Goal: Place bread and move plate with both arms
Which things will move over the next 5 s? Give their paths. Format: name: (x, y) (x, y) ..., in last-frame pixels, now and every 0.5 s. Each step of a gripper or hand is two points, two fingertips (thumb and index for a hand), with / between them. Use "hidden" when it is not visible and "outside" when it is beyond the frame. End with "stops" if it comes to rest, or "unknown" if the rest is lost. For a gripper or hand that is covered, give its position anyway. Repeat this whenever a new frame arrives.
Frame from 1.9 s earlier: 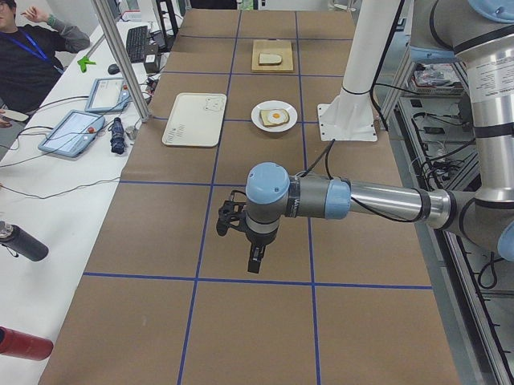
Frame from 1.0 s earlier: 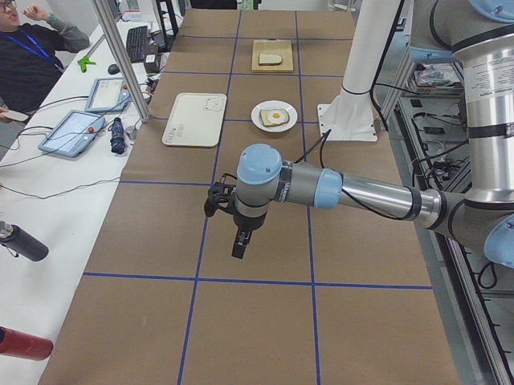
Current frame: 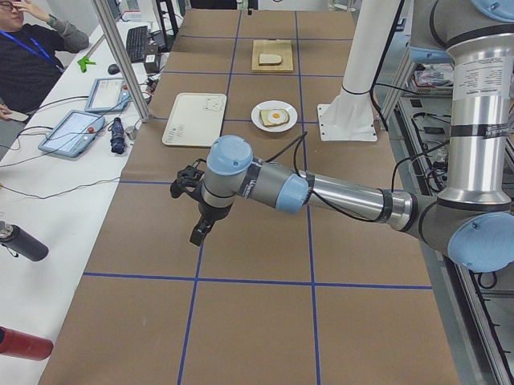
plain bread slice: (270, 59) (270, 59) (270, 59) (270, 59) (270, 59) (270, 59) (270, 59) (271, 57) (271, 55) (269, 61) (266, 69)
hand on the right: (18, 10)/(11, 3) (23, 5)/(19, 1) (26, 7)/(22, 1) (28, 11)/(24, 5) (30, 14)/(26, 9) stops
robot's right gripper: (250, 17)/(249, 12) (256, 39)/(258, 35) (262, 52)/(263, 48) (266, 55)/(267, 51) (267, 57)/(267, 53) (267, 58)/(268, 55) (268, 57)/(268, 57) (268, 57)/(268, 57) (269, 51)/(269, 51) (268, 42)/(268, 42) (257, 43)/(257, 43)

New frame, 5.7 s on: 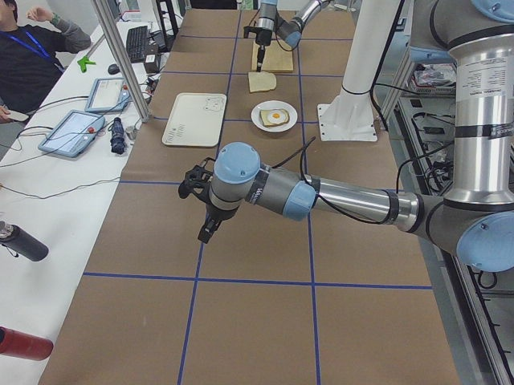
plain bread slice: (262, 81) (271, 102) (275, 111) stops
hand on the left: (10, 112)/(14, 120) (9, 112)/(10, 120) (9, 112)/(8, 120) (8, 110)/(9, 120) (9, 106)/(11, 117) (17, 83)/(19, 91) (26, 60)/(27, 65) (38, 43)/(41, 49) (51, 30)/(58, 38) (58, 22)/(67, 31) (56, 21)/(65, 31)
hand on the right: (31, 18)/(27, 14) (36, 17)/(34, 12) (39, 15)/(36, 11) (40, 14)/(37, 10) (40, 13)/(37, 8) (39, 9)/(36, 5) (38, 5)/(36, 1) (36, 6)/(33, 2) (33, 9)/(30, 5) (32, 12)/(28, 7) (31, 15)/(28, 10)
robot's left gripper: (207, 237)/(223, 212) (207, 239)/(223, 214) (208, 242)/(223, 216) (208, 242)/(224, 216) (208, 242)/(224, 217) (211, 250)/(225, 224) (213, 253)/(227, 226) (218, 261)/(229, 233) (222, 269)/(234, 241) (204, 234)/(219, 209) (214, 181)/(227, 158)
robot's right gripper: (259, 74)/(259, 74) (269, 99)/(269, 99) (272, 105)/(272, 105) (272, 105)/(272, 105) (260, 93)/(259, 92) (236, 65)/(236, 61) (235, 41)/(233, 33) (252, 16)/(250, 8) (265, 10)/(262, 2) stops

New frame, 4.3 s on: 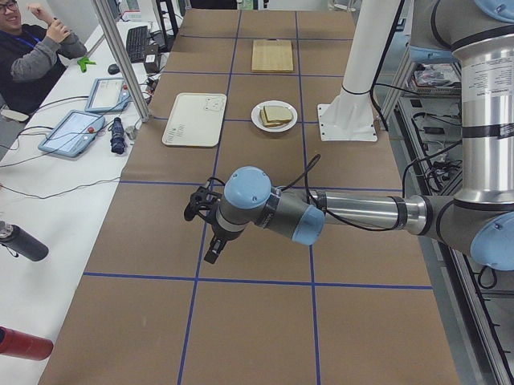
plain bread slice: (277, 113) (277, 113) (277, 113) (277, 113) (277, 113) (277, 113) (277, 113) (277, 113) (277, 112) (276, 110) (273, 104)
hand on the right: (31, 11)/(28, 6) (32, 13)/(29, 9) (29, 16)/(26, 11) (27, 14)/(23, 9) (27, 11)/(19, 5) (26, 8)/(15, 2) stops
robot's left gripper: (210, 255)/(225, 228) (208, 200)/(222, 177) (223, 162)/(233, 140) (247, 142)/(250, 122) (273, 130)/(272, 112) (278, 133)/(277, 119) (279, 134)/(278, 122) (279, 133)/(278, 123) (280, 131)/(279, 124) (280, 129)/(279, 124) (280, 123)/(280, 122)

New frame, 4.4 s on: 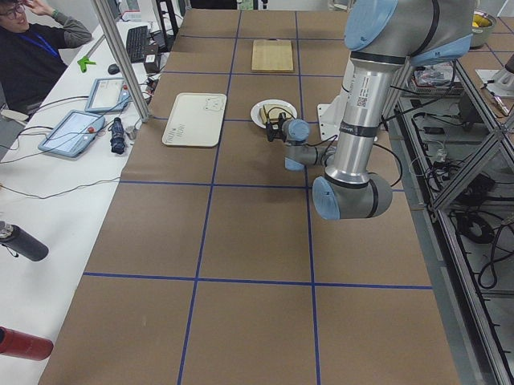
plain bread slice: (276, 111) (273, 105) (270, 98) (260, 94) (227, 98) (194, 102) (195, 105) (195, 108) stops
white round plate: (274, 115) (271, 108) (267, 101) (258, 97) (226, 101) (194, 105) (194, 108) (194, 111) stops
bread slice with fried egg: (274, 115) (271, 109) (267, 102) (257, 98) (225, 102) (194, 107) (193, 110) (193, 113) stops
robot's left gripper: (280, 129)/(279, 124) (280, 124)/(280, 123) (280, 116)/(280, 115) (269, 107)/(269, 106) (237, 105)/(237, 104) (210, 112)/(209, 111) (206, 119)/(206, 119) (218, 119)/(212, 108) (234, 115)/(227, 96) (239, 126)/(241, 110) (225, 145)/(234, 137)

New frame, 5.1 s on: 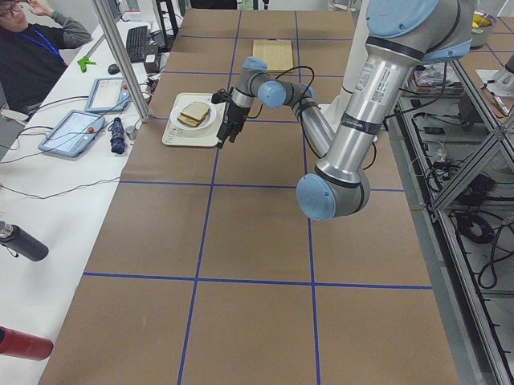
robot's left gripper: (220, 148)/(231, 142) (205, 173)/(220, 165) (216, 228)/(229, 209) (246, 269)/(254, 243) (258, 286)/(263, 257) stops

